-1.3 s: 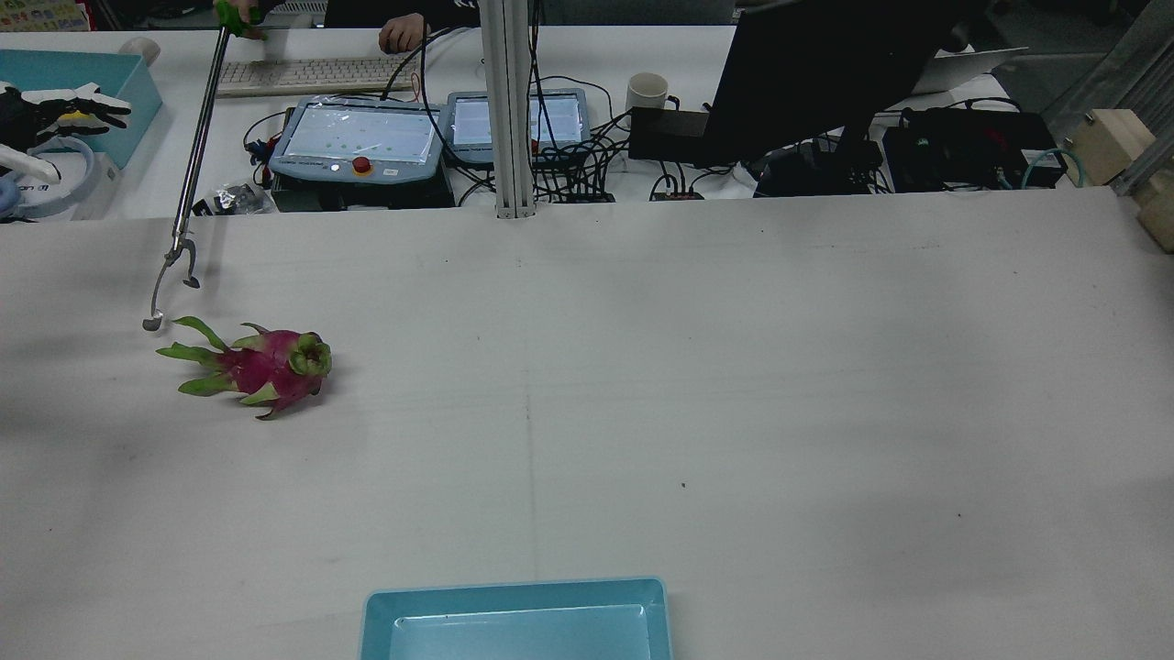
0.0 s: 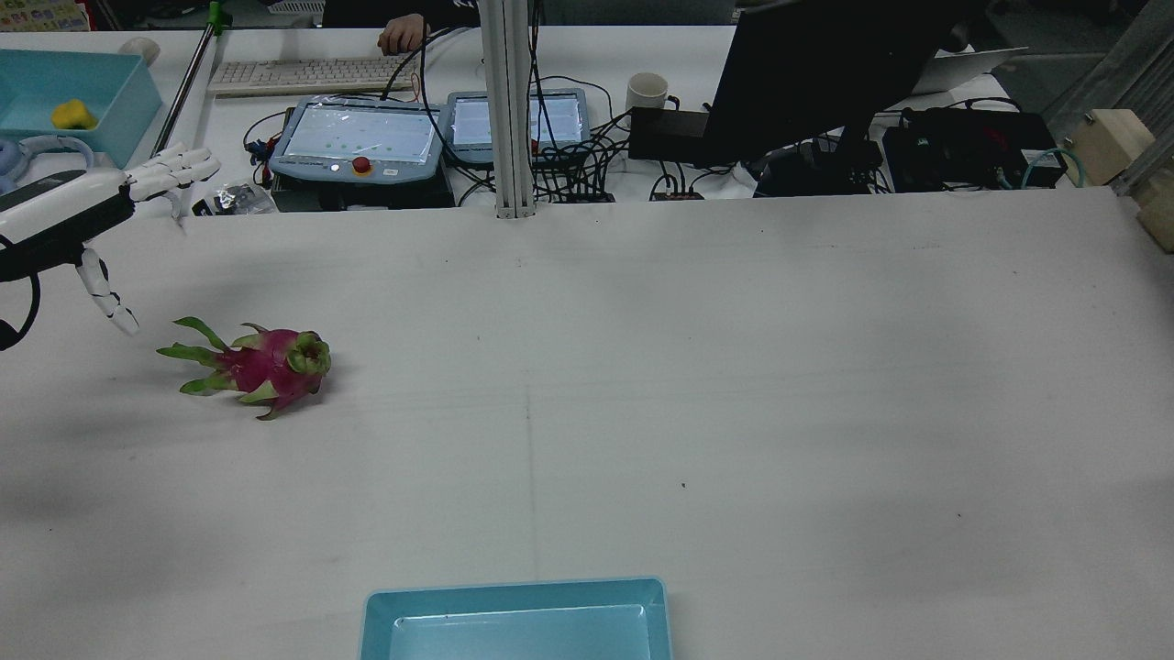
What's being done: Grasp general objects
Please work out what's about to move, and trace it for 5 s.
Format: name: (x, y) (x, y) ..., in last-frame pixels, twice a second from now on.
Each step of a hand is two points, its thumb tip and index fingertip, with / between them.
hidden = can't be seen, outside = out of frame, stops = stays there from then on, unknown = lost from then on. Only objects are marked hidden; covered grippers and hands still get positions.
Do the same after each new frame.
pink dragon fruit: (264, 367) (264, 367) (264, 367) (264, 367) (265, 366) (271, 363) (281, 361) (306, 358) (338, 373) (387, 476) (416, 572)
left white robot hand: (136, 330)/(218, 167) (164, 362)/(291, 238) (217, 411)/(333, 292) (238, 410)/(352, 297) (254, 407)/(361, 301) (268, 403)/(338, 307) (281, 400)/(329, 311) (289, 402)/(362, 307) (304, 421)/(402, 323) (356, 529)/(462, 424) (387, 622)/(498, 520)

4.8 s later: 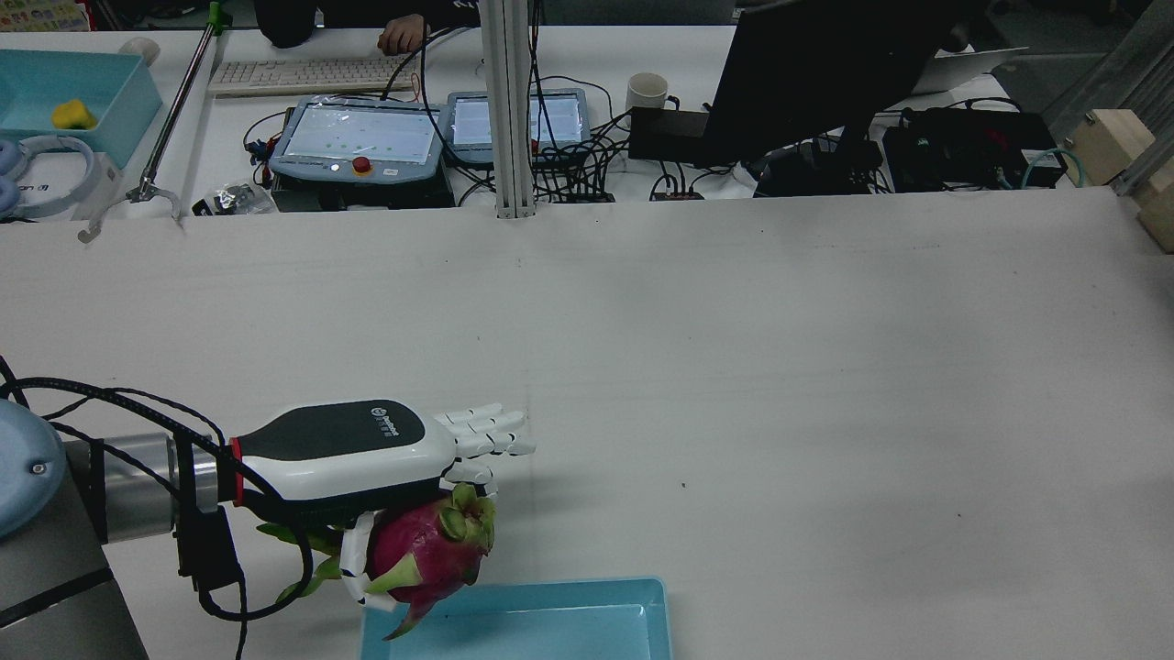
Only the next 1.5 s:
pink dragon fruit: (411, 546) (427, 625) hidden hidden
left white robot hand: (391, 605)/(493, 491) (380, 658)/(508, 580) (389, 658)/(536, 603) (396, 658)/(556, 618)

